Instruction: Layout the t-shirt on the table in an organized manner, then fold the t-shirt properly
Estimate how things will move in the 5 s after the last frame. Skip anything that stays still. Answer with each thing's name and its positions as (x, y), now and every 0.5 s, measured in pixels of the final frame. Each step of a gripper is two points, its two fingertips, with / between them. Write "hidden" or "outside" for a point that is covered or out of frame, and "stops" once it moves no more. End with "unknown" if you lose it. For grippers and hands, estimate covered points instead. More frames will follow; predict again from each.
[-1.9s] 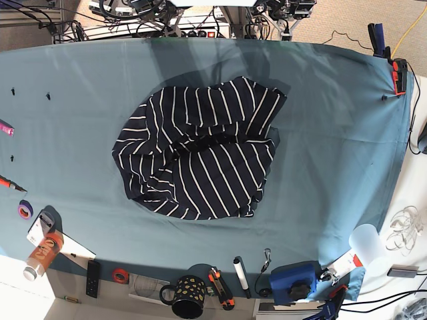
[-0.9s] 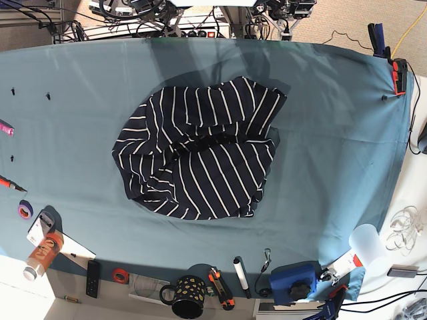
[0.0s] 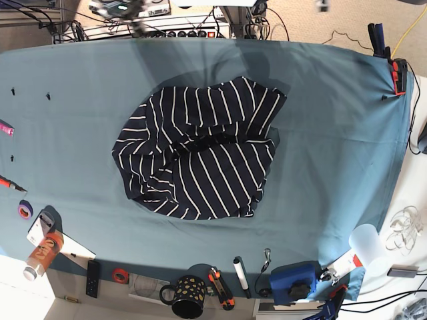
navy white-striped t-shirt: (198, 151) (198, 151) (198, 151) (198, 151) (198, 151) (198, 151) (198, 151) (198, 152) (195, 153) (191, 154) (190, 155)
robot's left gripper: outside outside (326, 4)/(325, 4) (330, 60)/(329, 59) (330, 83)/(306, 73) (322, 101)/(300, 85) stops
robot's right gripper: (142, 0)/(142, 0) outside (120, 29)/(120, 30) (112, 76)/(112, 76) (111, 86)/(97, 93) (164, 86)/(152, 95) (192, 106)/(178, 114) (177, 114)/(176, 115) (108, 167)/(107, 167) (90, 178)/(89, 177) (67, 200)/(54, 198)

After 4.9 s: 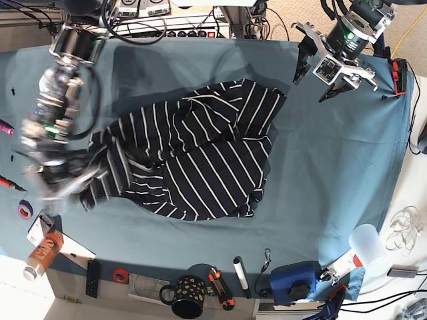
navy white-striped t-shirt: (190, 155) (189, 155) (189, 155) (189, 155) (190, 155) (190, 155) (190, 155) (190, 155) (188, 154) (181, 153) (175, 153)
robot's left gripper: (321, 102)/(299, 86) (321, 101)/(299, 86) (321, 101)/(299, 86) (321, 101)/(299, 86) (321, 102)/(299, 86) (321, 102)/(299, 86) (319, 103)/(297, 87) (319, 103)/(297, 87) (319, 103)/(296, 87) (264, 92)/(247, 71) (274, 108)/(260, 89)
robot's right gripper: (84, 188)/(71, 188) (73, 174)/(62, 174) (97, 137)/(81, 138) (116, 150)/(102, 149) (140, 162)/(124, 160) (110, 166)/(94, 162) (134, 160)/(117, 157) (123, 171)/(121, 171) (80, 185)/(78, 185) (39, 160)/(38, 159) (38, 154)/(37, 153)

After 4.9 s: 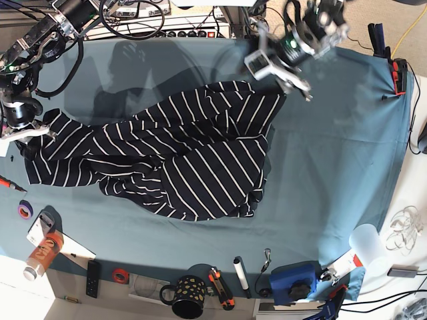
navy white-striped t-shirt: (175, 153) (175, 153) (175, 152) (179, 164) (220, 168) (230, 161) stops
robot's left gripper: (260, 99)/(247, 79) (274, 114)/(261, 96) (282, 118)/(271, 105) (315, 152)/(313, 151) (387, 171)/(384, 171) (363, 123)/(362, 122) (364, 123)/(362, 122) (363, 125)/(362, 124) stops
robot's right gripper: (38, 154)/(37, 153) (37, 153)/(36, 152) (39, 148)/(37, 148) (32, 169)/(31, 168) (23, 209)/(23, 209) (51, 175)/(50, 175) (141, 148)/(134, 153) (212, 169)/(204, 177) (198, 179)/(197, 180) (127, 171)/(127, 171) (130, 125)/(120, 128)

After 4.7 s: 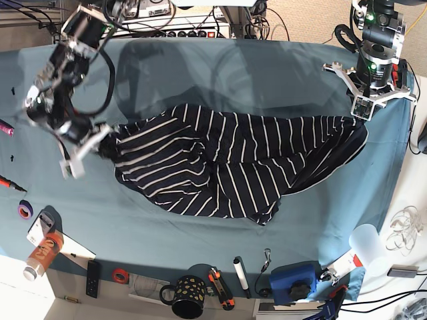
robot's right gripper: (118, 149)/(117, 149) (136, 142)/(128, 146) (136, 172)/(127, 173) (164, 167)/(154, 168) (171, 166)/(170, 167) (166, 202)/(164, 203) (154, 185)/(153, 186) (129, 143)/(127, 143) (142, 136)/(137, 138) (138, 149)/(138, 149) (136, 116)/(136, 117)

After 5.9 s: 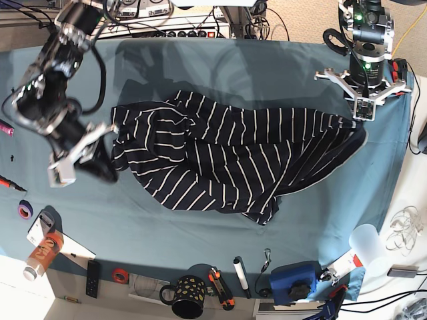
robot's left gripper: (364, 127)/(362, 126) (358, 126)/(356, 126) (358, 126)/(355, 126) (352, 130)/(350, 130) stops
robot's right gripper: (120, 168)/(120, 169) (121, 144)/(110, 149) (70, 119)/(58, 122) (117, 101)/(108, 109) (120, 124)/(110, 136) (133, 119)/(125, 136) (137, 110)/(130, 127) (141, 108)/(134, 125) (140, 94)/(133, 112) (137, 99)/(130, 116) (139, 102)/(132, 118)

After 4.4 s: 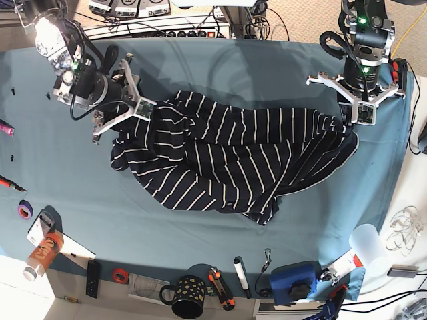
navy white-striped t-shirt: (230, 153) (230, 153) (230, 153) (230, 154) (230, 154) (229, 156) (227, 161) (217, 168) (208, 208) (204, 273) (212, 280)
robot's left gripper: (352, 131)/(350, 130) (352, 131)/(350, 130) (352, 131)/(350, 130) (352, 131)/(350, 130) (352, 130)/(350, 130) (352, 131)/(350, 130) (351, 127)/(349, 127) (355, 183)/(353, 183) (350, 259)/(348, 259) outside outside
robot's right gripper: (135, 97)/(129, 114) (134, 101)/(127, 117) (135, 111)/(128, 127) (135, 127)/(134, 128) (129, 133)/(129, 134) (141, 135)/(140, 136) (121, 184)/(120, 184) (87, 207)/(86, 207) (87, 281)/(86, 281) outside outside

